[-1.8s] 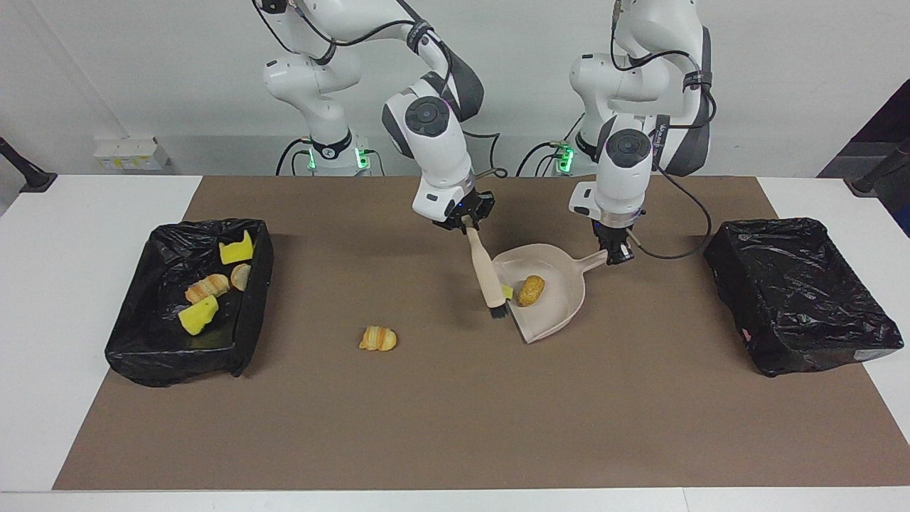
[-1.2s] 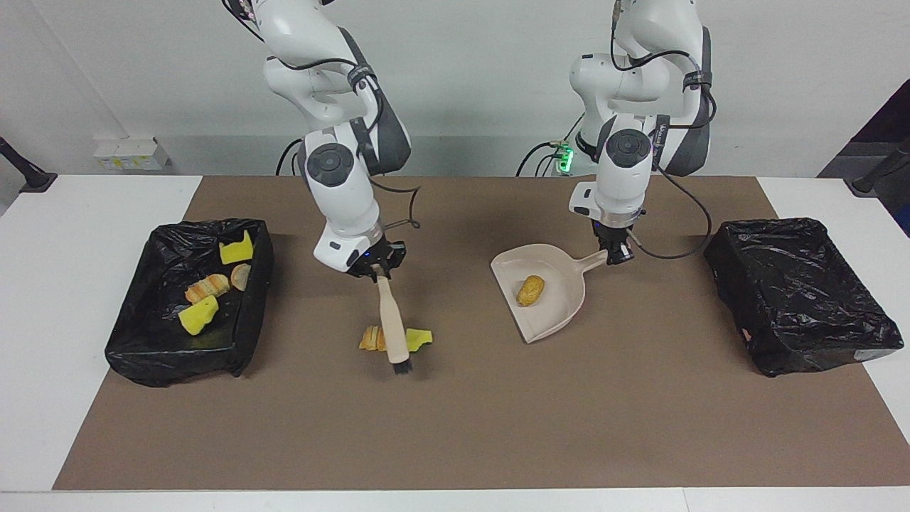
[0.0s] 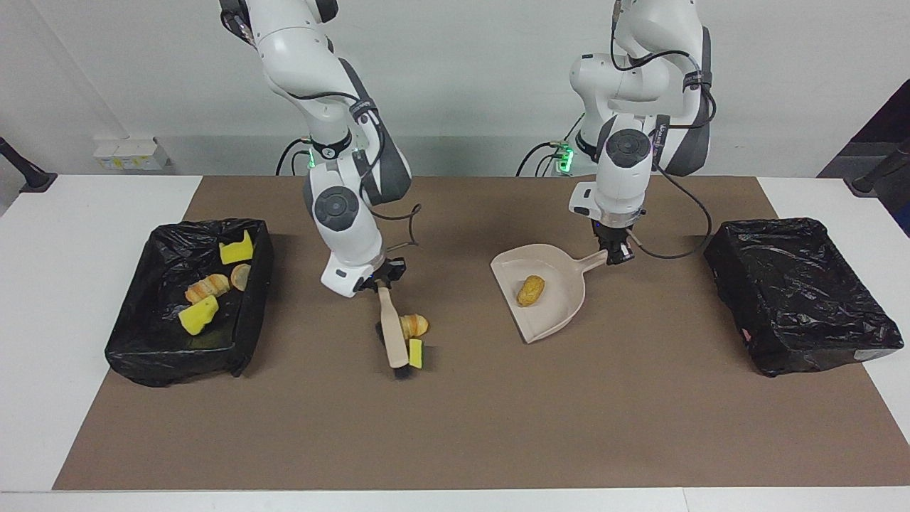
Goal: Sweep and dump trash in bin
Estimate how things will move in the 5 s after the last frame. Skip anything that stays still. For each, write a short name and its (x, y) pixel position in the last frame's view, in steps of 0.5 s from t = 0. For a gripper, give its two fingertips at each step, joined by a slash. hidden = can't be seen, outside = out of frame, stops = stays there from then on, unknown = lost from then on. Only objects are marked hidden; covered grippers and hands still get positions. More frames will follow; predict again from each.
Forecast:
beige hand brush: (392, 330) (471, 299) (505, 271) (516, 249) (523, 229) (513, 221) (485, 211) stops
beige dustpan: (543, 287) (543, 287) (543, 287) (544, 289) (544, 291) (560, 298) (615, 305) (716, 294) (806, 263) (858, 254) (868, 260)
small striped croissant: (411, 326) (487, 298) (523, 270) (530, 270) (532, 275) (544, 281) (593, 291) (682, 283) (770, 246) (831, 237) (825, 239)
yellow-green sponge piece: (414, 353) (495, 329) (529, 301) (535, 295) (536, 295) (551, 301) (608, 311) (711, 300) (797, 264) (849, 256) (827, 260)
golden-brown bread roll: (530, 290) (530, 290) (547, 279) (554, 281) (559, 285) (575, 290) (628, 296) (723, 280) (820, 251) (884, 243) (853, 258)
robot's left gripper: (605, 254)/(612, 263) (605, 254)/(612, 263) (605, 254)/(612, 263) (605, 254)/(612, 263) (606, 254)/(613, 263) (608, 255)/(616, 264) (659, 251)/(671, 259) (741, 225)/(757, 232) (853, 200)/(870, 208) outside outside
robot's right gripper: (381, 289)/(391, 286) (456, 265)/(466, 263) (493, 237)/(502, 235) (511, 219)/(520, 217) (508, 194)/(518, 191) (498, 189)/(508, 187) (473, 177)/(483, 176) (480, 172)/(489, 172) (479, 174)/(488, 174) (479, 178)/(488, 178) (471, 192)/(499, 192)

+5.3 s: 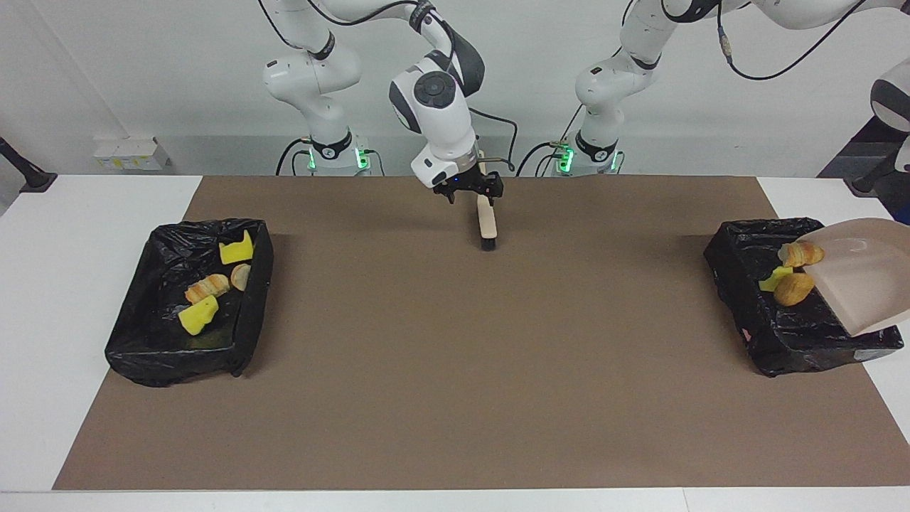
beige dustpan: (870, 273) (879, 272) (865, 281) (840, 276) (757, 276) (661, 284) (551, 312) (501, 319) (492, 315) stops
small striped croissant: (801, 255) (779, 267) (781, 267) hidden hidden (781, 267) stops
yellow-green sponge piece: (776, 279) (809, 297) (809, 299) hidden hidden (809, 299) stops
golden-brown bread roll: (793, 289) (803, 329) stops
robot's left gripper: outside outside outside outside (781, 205)/(800, 210) (663, 205)/(678, 207) (534, 251)/(547, 252) (497, 254)/(510, 256) (486, 251)/(499, 252) (485, 256)/(497, 257) (494, 255)/(532, 256)
robot's right gripper: (456, 202)/(491, 204) (384, 189)/(426, 191) (289, 175)/(332, 182) (267, 176)/(311, 185) (246, 173)/(293, 181) (232, 180)/(281, 187) stops

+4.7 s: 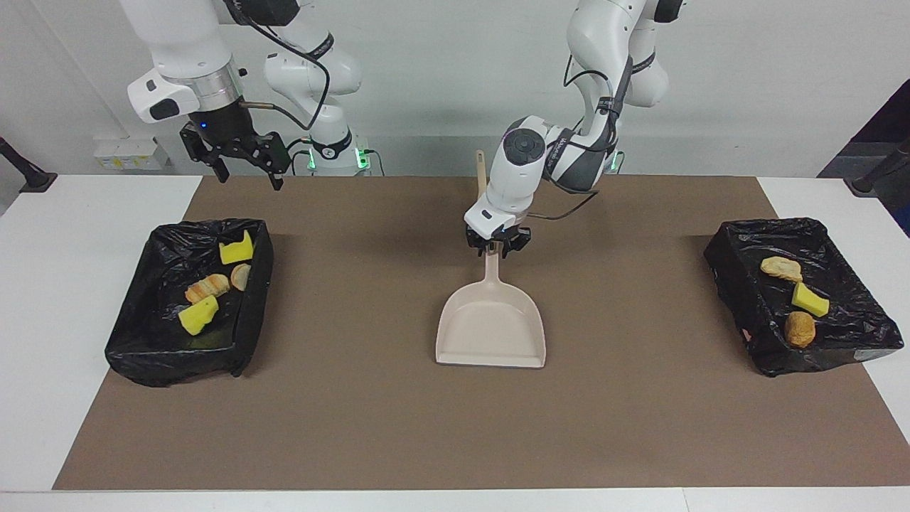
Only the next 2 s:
robot's left gripper: (481, 255)/(502, 257) (521, 260)/(560, 258) (606, 236)/(649, 237) (667, 203)/(713, 202) (694, 177)/(743, 174)

